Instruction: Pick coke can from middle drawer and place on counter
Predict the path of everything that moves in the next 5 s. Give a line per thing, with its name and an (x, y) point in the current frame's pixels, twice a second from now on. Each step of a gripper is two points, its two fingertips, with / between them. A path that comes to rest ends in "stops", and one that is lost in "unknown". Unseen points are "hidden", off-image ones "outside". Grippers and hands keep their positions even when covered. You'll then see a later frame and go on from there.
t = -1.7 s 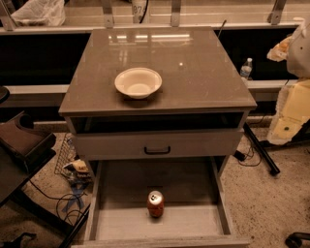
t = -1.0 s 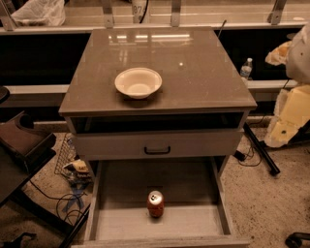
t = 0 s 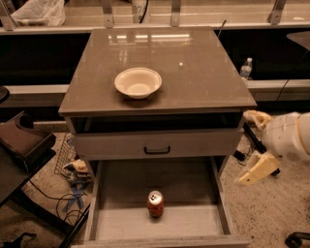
robot gripper with yellow fingers: (244, 114)/(236, 183) (234, 131)/(224, 196) (224, 141)/(213, 203) (214, 147)/(204, 207) (201, 155)/(192, 213) (186, 163)/(179, 220) (176, 169)/(169, 222) (167, 173)/(159, 222) (160, 175)/(152, 222) (153, 178)/(145, 219) (150, 182)/(143, 216)

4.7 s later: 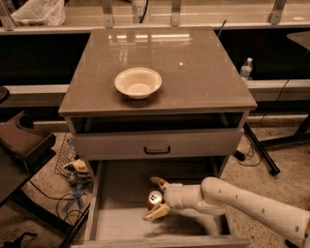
red coke can: (155, 204) (155, 204) (154, 203) (153, 202) (155, 197) (162, 188) (176, 170) (190, 150) (195, 136) (199, 124) (208, 92)
robot gripper with yellow fingers: (151, 179)/(143, 218) (149, 183)/(143, 215) (146, 188)/(142, 211) (145, 190)/(141, 207) (147, 184)/(144, 201) (154, 174)/(149, 190) (169, 154)/(163, 170) (183, 131)/(175, 147) (189, 117)/(181, 133) (192, 104)/(183, 120) (203, 71)/(192, 84)

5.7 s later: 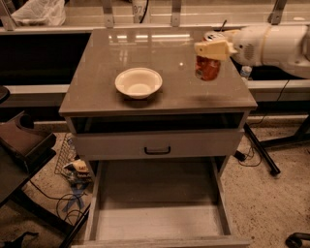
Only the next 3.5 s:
red coke can: (210, 56) (204, 46) (197, 38) (191, 34) (191, 38) (192, 42) (190, 45) (187, 45)
robot gripper with yellow fingers: (205, 37)/(195, 46) (199, 27)/(190, 36) (192, 20)/(183, 26) (186, 16)/(177, 21) (187, 20)/(178, 25) (189, 25)/(180, 30) (188, 30)/(179, 34) (186, 30)/(176, 34)

